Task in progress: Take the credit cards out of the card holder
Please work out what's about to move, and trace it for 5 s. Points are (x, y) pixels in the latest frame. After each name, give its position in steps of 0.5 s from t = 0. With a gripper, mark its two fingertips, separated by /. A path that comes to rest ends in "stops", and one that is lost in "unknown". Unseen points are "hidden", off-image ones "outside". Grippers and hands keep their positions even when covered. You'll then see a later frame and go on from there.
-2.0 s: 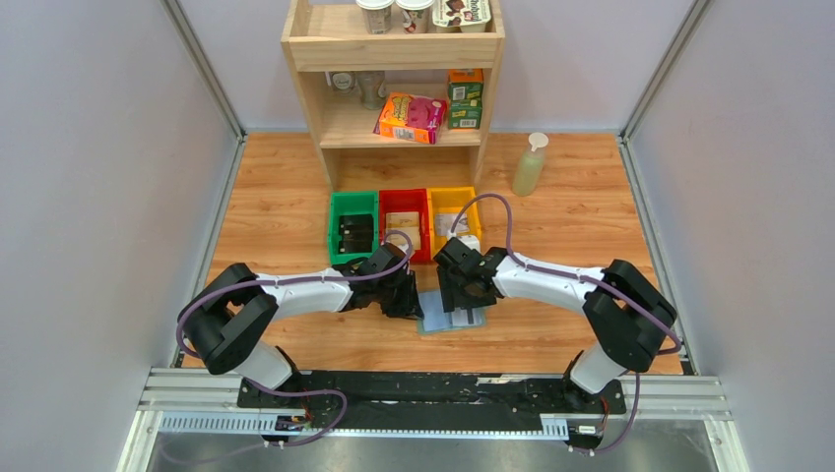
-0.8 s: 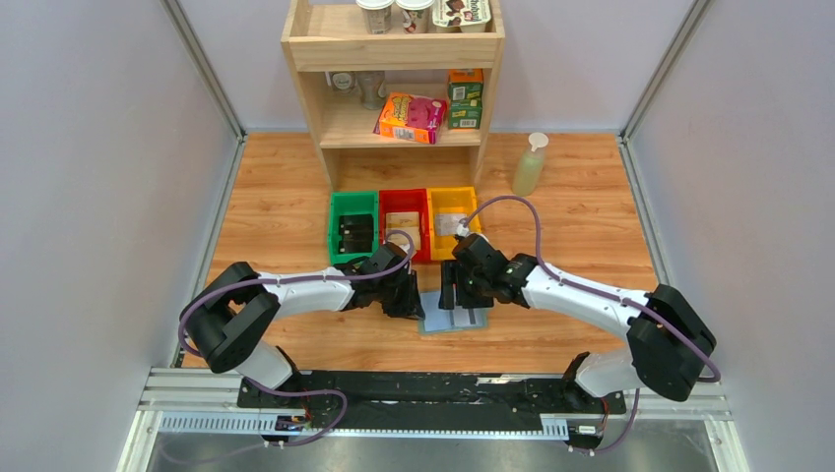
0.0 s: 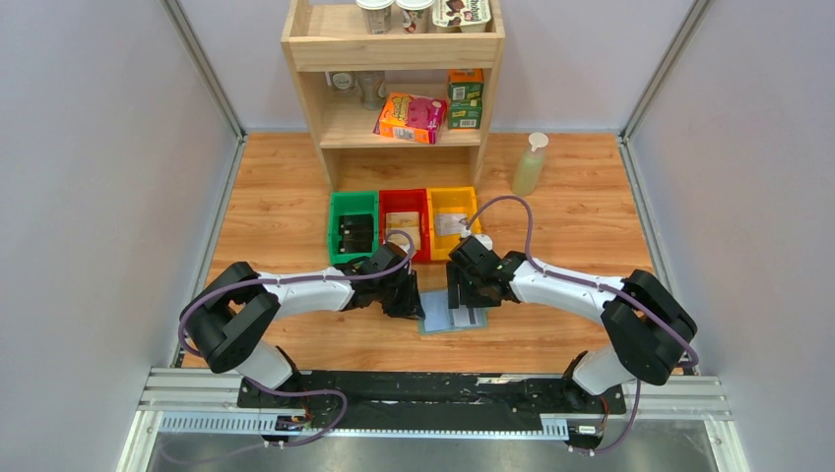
robot's right gripper: (452, 304)/(477, 303) (449, 306)/(472, 304) (439, 300)/(462, 299) (436, 299)/(450, 298) (443, 301)/(445, 301) (442, 302)/(450, 302) (441, 300)/(448, 300) (444, 300)/(451, 302) (444, 300)/(449, 301) (445, 299)/(446, 299) (440, 297)/(440, 297)

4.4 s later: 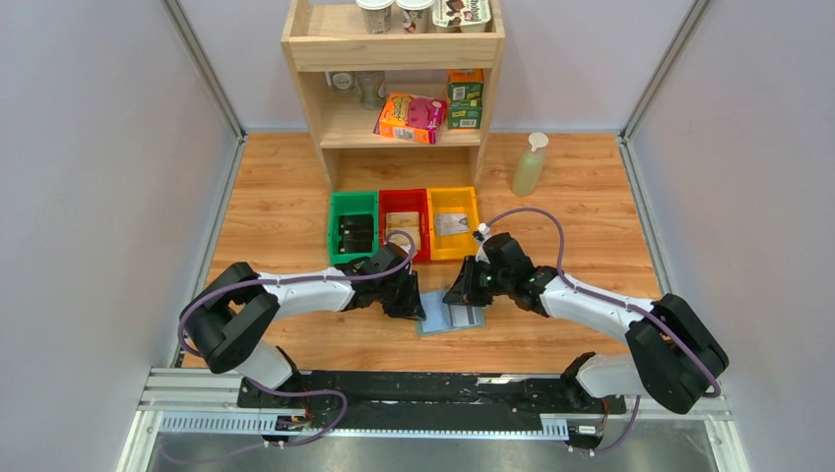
teal card holder: (451, 310) (449, 309) (449, 309) (470, 306) (480, 306) (484, 306) (480, 308) (474, 307) (469, 303) (463, 307) (459, 306)
silver credit card: (462, 309) (456, 307) (444, 307) (459, 306) (467, 306) (470, 306) (465, 306) (459, 306) (454, 304) (448, 307) (445, 307)
robot's left gripper: (420, 317)/(425, 317) (420, 317)/(424, 317) (420, 317)/(424, 317) (418, 316)/(424, 316) (417, 307)/(426, 307) (451, 296)/(458, 296) (455, 304)/(456, 304) (445, 303)/(445, 303) (439, 306)/(439, 306) (435, 308)/(435, 308) (431, 310)/(431, 310)
robot's right gripper: (444, 299)/(446, 299) (441, 297)/(441, 297) (437, 299)/(437, 299) (454, 296)/(455, 297) (478, 296)/(484, 297) (476, 294)/(489, 297) (467, 301)/(477, 304) (461, 302)/(466, 304) (456, 295)/(459, 296) (451, 300)/(455, 302) (447, 294)/(449, 296)

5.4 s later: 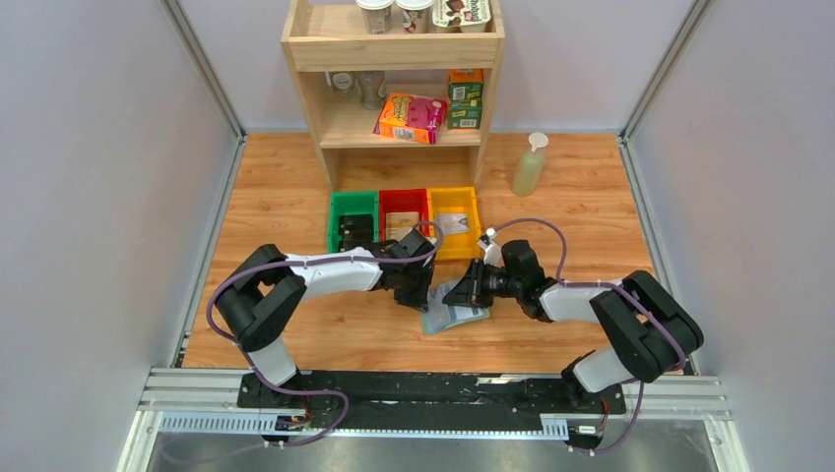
silver credit card: (442, 308) (442, 308) (441, 309) (442, 309) (452, 308) (455, 308) (455, 309) (456, 309) (460, 308) (469, 300) (480, 289)
robot's left gripper: (426, 309)/(426, 309) (425, 310)/(425, 310) (425, 310)/(425, 310) (426, 310)/(426, 310) (428, 308)/(428, 308) (441, 293)/(447, 294) (447, 305)/(447, 305) stops
robot's right gripper: (442, 299)/(443, 299) (443, 302)/(444, 303) (446, 303)/(447, 304) (448, 302)/(448, 302) (460, 301)/(460, 301) (461, 303)/(461, 303) (461, 303)/(461, 303) (462, 303)/(462, 303) (465, 302)/(465, 302) (468, 300)/(470, 302) (475, 296)/(475, 296)

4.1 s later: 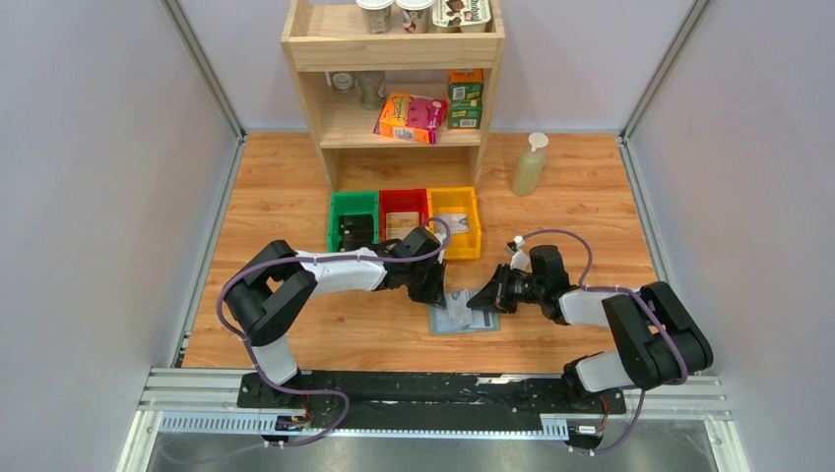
silver credit card: (461, 308) (472, 297) (483, 286) (494, 275) (484, 264) (474, 258) (465, 255) (448, 259) (438, 272) (443, 266) (450, 239)
robot's left gripper: (444, 306)/(444, 306) (444, 306)/(444, 306) (444, 306)/(444, 306) (423, 283)/(445, 286) (432, 261)/(453, 260) (461, 264)/(473, 261) (470, 259)/(470, 259) (440, 259)/(440, 259) (423, 278)/(423, 278) (432, 281)/(432, 281) (391, 228)/(409, 254)
robot's right gripper: (468, 301)/(468, 301) (467, 300)/(469, 302) (485, 291)/(485, 291) (503, 270)/(503, 270) (497, 259)/(497, 259) (487, 252)/(487, 252) (485, 247)/(488, 257) (486, 253)/(513, 247) (462, 280)/(478, 251) (451, 281)/(453, 275) (455, 255)/(455, 255)

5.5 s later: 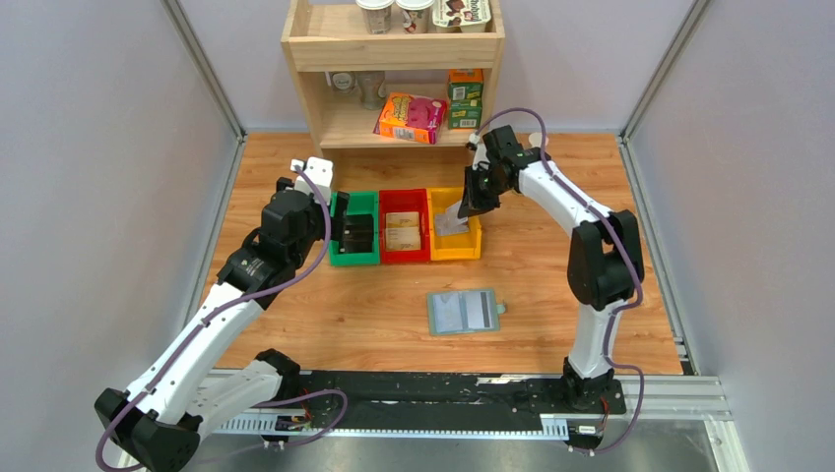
robot's left gripper: (304, 200)/(339, 209) (301, 200)/(336, 208) (307, 202)/(342, 209) (315, 207)/(349, 216) (352, 231)/(383, 241) (382, 284)/(407, 289) (397, 298)/(418, 299) (416, 307)/(428, 307) (438, 311)/(442, 311) stops
robot's right gripper: (461, 215)/(461, 215) (450, 225)/(453, 225) (458, 218)/(480, 219) (436, 293)/(469, 278) (434, 319)/(463, 304) (441, 322)/(465, 311) (448, 316)/(462, 311) (454, 312)/(465, 310) (454, 311)/(463, 310) (462, 305)/(478, 304) (497, 297)/(521, 297)

